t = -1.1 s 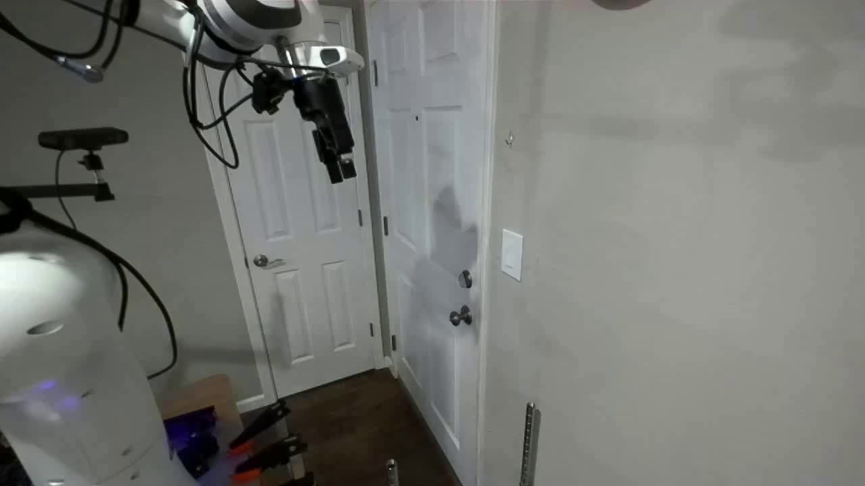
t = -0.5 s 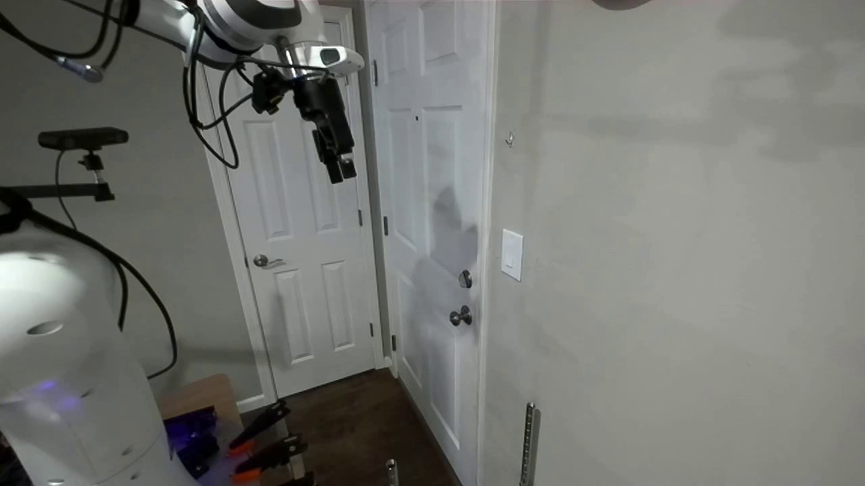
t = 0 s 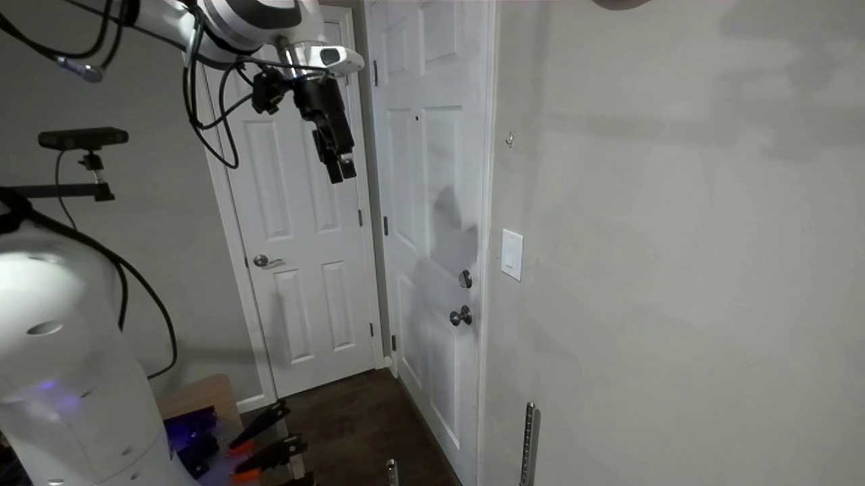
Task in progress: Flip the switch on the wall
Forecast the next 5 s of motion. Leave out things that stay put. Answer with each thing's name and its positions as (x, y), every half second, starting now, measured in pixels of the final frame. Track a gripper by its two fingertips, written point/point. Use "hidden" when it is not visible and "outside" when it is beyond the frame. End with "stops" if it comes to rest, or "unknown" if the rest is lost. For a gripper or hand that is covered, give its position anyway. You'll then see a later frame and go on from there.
gripper: (350, 178)/(340, 183) (351, 185)/(339, 189) (377, 227)/(364, 220) (413, 240)/(402, 228) (414, 241)/(402, 229) (417, 244)/(405, 233) (427, 258)/(419, 249) (446, 266)/(445, 264) (470, 266)/(470, 265) (497, 263)/(496, 262) (504, 258)/(504, 258)

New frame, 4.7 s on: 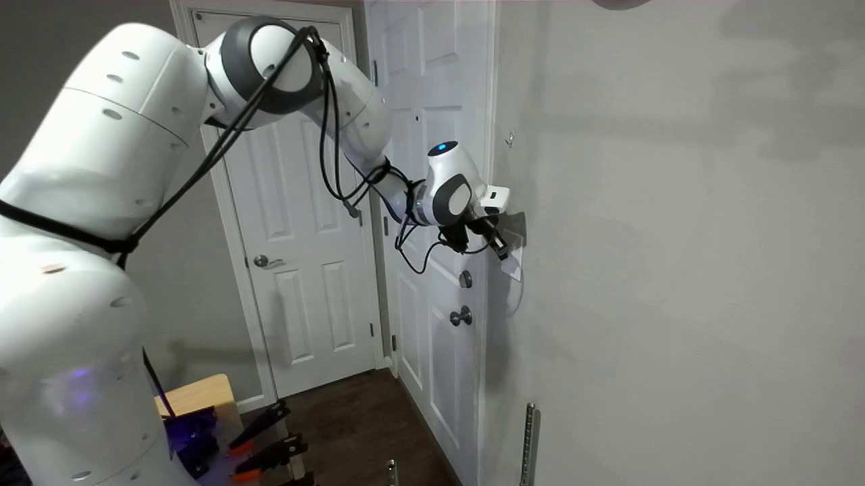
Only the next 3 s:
gripper: (504, 258)/(503, 257) (504, 259)/(504, 258) (489, 280)/(489, 279) (491, 273)/(490, 272) (499, 267)/(498, 266) (504, 267)/(504, 266) (486, 272)/(485, 271)

